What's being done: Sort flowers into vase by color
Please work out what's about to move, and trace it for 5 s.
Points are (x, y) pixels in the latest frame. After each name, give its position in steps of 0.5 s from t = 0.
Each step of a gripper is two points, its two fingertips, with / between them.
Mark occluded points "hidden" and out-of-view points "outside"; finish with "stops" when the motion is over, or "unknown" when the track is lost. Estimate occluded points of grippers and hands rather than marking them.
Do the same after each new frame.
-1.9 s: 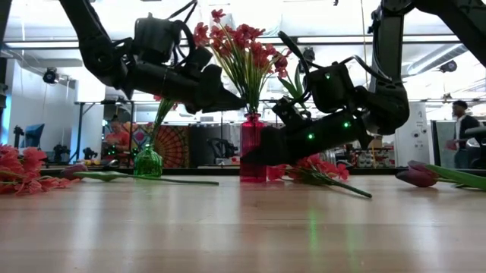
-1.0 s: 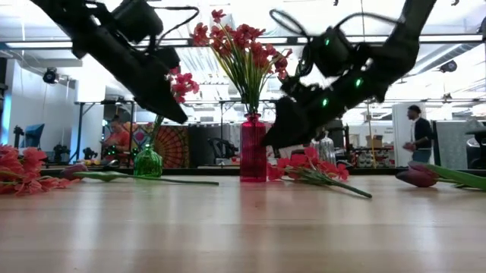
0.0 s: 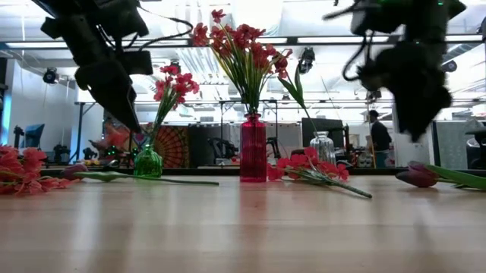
dark red tulip: (443, 177) (443, 177) (443, 177) (443, 177) (437, 169) (413, 128) (375, 98) (338, 83) (331, 69) (324, 55) (327, 60)
robot's left gripper: (138, 131)/(134, 130) (136, 101)/(130, 94) (148, 57)/(139, 43) (152, 53)/(143, 40) (155, 63)/(146, 51) (159, 50)/(151, 38) (159, 51)/(152, 40) (160, 51)/(152, 40) (160, 53)/(153, 41) (163, 56)/(158, 46) (164, 54)/(160, 44)
robot's right gripper: (403, 130)/(414, 139) (452, 159)/(457, 159) (484, 180)/outside (482, 189)/(484, 189) (482, 187)/(482, 187) (426, 148)/(426, 148) (333, 81)/(333, 82) (281, 37)/(281, 37) (282, 4)/(282, 4) (323, 7)/(324, 7) (325, 24)/(325, 24)

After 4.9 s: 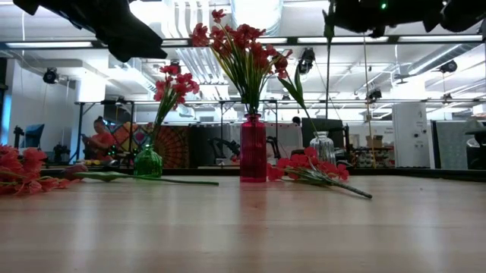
dark red tulip: (328, 59) (323, 62) (322, 64) (322, 64) (321, 66) (320, 70) (319, 74) (318, 79) (317, 88) (317, 92) (317, 95)
robot's left gripper: (164, 55)/(160, 44) (165, 54)/(161, 44) (167, 50)/(162, 39) outside (153, 56)/(146, 49) (153, 56)/(146, 49) (153, 56)/(146, 49) (153, 56)/(146, 49) (158, 25)/(145, 11) outside (156, 13)/outside
robot's right gripper: (326, 20)/(326, 20) (321, 26)/(322, 26) (321, 28)/(321, 28) (320, 29)/(320, 29) (317, 33)/(317, 33) (314, 37)/(314, 37) (314, 39)/(315, 39) (312, 38)/(316, 40) (311, 42)/(317, 44) (310, 53)/(320, 55) (312, 58)/(325, 60)

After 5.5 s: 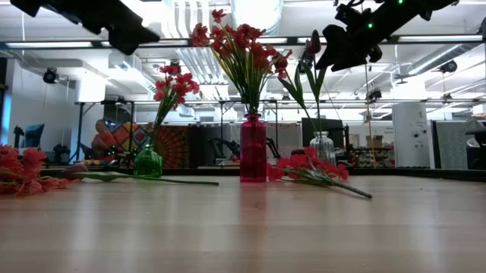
dark red tulip: (317, 99) (322, 99) (327, 99) stops
red blossom sprig: (316, 172) (316, 172) (316, 172) (316, 172) (316, 172) (316, 172) (316, 172) (315, 173) (324, 173) (336, 164) (329, 131)
robot's left gripper: (156, 37)/(142, 23) (145, 73)/(132, 62) (145, 98)/(135, 89) (151, 76)/(141, 66) (152, 87)/(143, 77) (149, 50)/(131, 33) outside outside outside outside outside
robot's right gripper: (317, 67)/(332, 69) (329, 69)/(344, 71) (336, 68)/(351, 71) (351, 68)/(366, 71) (378, 83)/(398, 94) (351, 117)/(376, 129) (313, 161)/(340, 161) (304, 182)/(327, 178) (312, 182)/(324, 181) (322, 179)/(325, 179) (349, 130)/(350, 130)

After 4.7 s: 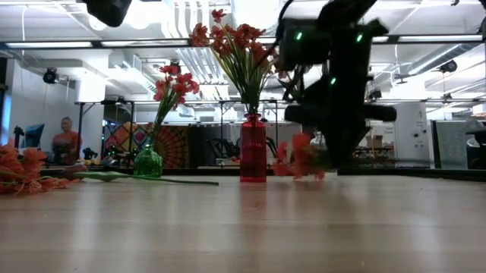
red blossom sprig: (339, 158) (322, 113) (304, 68) (279, 32) (245, 32) (238, 35) (237, 39) (237, 44) (235, 43) (228, 41) (201, 39)
robot's right gripper: (336, 166)/(338, 166) (360, 105)/(361, 106) (267, 5)/(267, 8) outside outside outside outside outside outside outside/(225, 3) (240, 1)/(244, 12)

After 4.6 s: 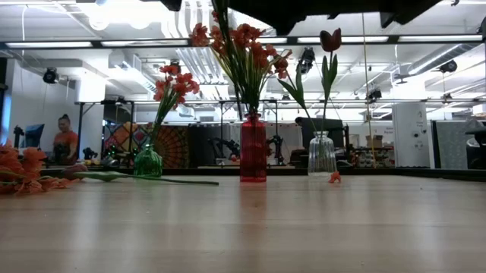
red blossom sprig: (226, 41) (194, 39) (172, 43) (164, 53) (159, 58) (156, 66) (156, 67) (155, 69) (150, 67) (149, 57) (154, 58)
robot's left gripper: outside outside (180, 4)/(180, 4) (175, 36)/(175, 36) (164, 36)/(164, 36) (160, 56)/(160, 56) (160, 57)/(160, 57) (159, 58)/(159, 58) (155, 57)/(155, 57) (153, 45)/(153, 45) (159, 45)/(159, 45)
robot's right gripper: outside/(228, 2) (241, 1)/(245, 12) (241, 2)/(245, 13) (242, 22)/(247, 31) (242, 24)/(247, 34) (244, 31)/(248, 39) (245, 40)/(248, 44) (244, 48)/(246, 51) (246, 55)/(248, 57) (250, 49)/(253, 54) (252, 38)/(255, 44)

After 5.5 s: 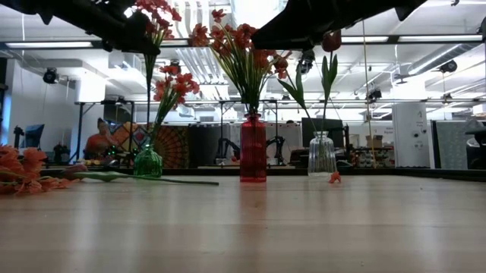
red blossom sprig: (154, 62) (155, 69) (155, 74) (156, 76) (154, 80) (153, 83) (152, 84) (152, 85) (152, 87) (151, 89) (151, 97)
robot's left gripper: (158, 52)/(158, 52) (158, 59)/(158, 59) (160, 62)/(160, 62) (161, 63)/(161, 63) (159, 68)/(159, 68) (159, 69)/(159, 69) (156, 71)/(156, 71) (156, 73)/(157, 73) (157, 73)/(158, 73) (155, 73)/(159, 73) (152, 76)/(160, 76)

